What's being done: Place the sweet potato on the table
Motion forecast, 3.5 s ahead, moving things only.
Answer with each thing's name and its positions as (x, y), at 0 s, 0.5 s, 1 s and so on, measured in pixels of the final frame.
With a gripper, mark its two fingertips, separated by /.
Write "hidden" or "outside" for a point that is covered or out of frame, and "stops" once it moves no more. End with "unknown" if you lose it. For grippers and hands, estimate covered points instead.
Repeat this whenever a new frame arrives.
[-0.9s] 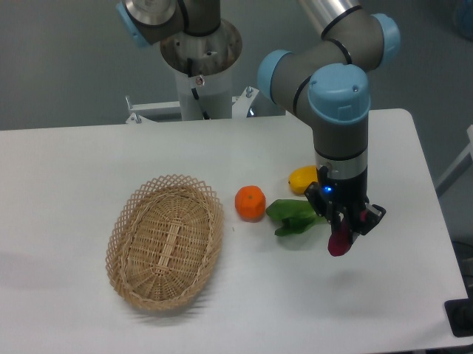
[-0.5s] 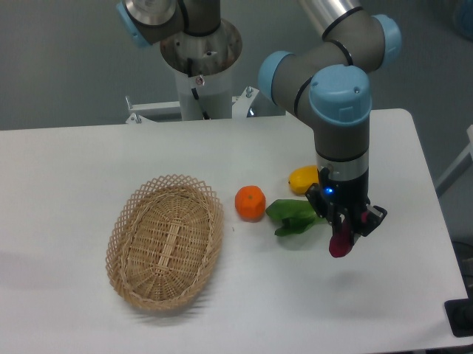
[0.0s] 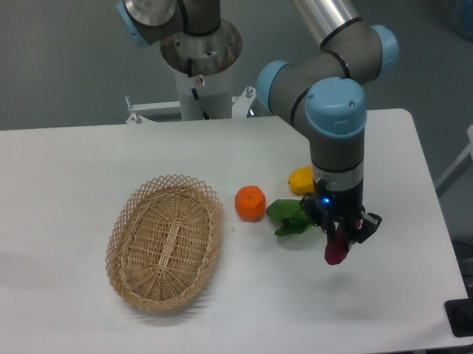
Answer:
purple sweet potato: (344, 242) (316, 268) (287, 291) (265, 294) (252, 288) stops
gripper: (345, 246)/(337, 242) (328, 273)/(319, 271) (293, 293)/(284, 291) (268, 299)/(260, 297) (256, 294)/(248, 292) (272, 299)/(234, 286) (299, 314)/(253, 306) (365, 260)/(316, 247)

